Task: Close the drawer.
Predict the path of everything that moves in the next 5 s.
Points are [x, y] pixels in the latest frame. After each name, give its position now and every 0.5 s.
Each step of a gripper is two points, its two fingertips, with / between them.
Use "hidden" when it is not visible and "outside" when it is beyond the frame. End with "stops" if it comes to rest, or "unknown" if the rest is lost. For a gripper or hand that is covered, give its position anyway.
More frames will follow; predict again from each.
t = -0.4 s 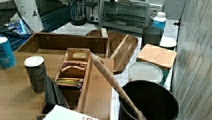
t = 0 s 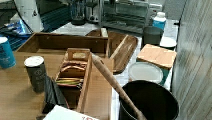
wooden drawer: [67, 49] [67, 49] [67, 49] [67, 49] [67, 49] [67, 49] [67, 49] [67, 49] [66, 51] [65, 54] [63, 58]
robot gripper: [112, 4]/[113, 4] [108, 10]/[110, 9] [105, 16]/[106, 15] [100, 21]/[101, 21] [94, 26]/[95, 26] [87, 29]/[89, 29] [81, 33]/[82, 32] [75, 36]/[76, 35] [74, 39]/[76, 38] [75, 41]/[77, 40] [73, 47]/[74, 46]

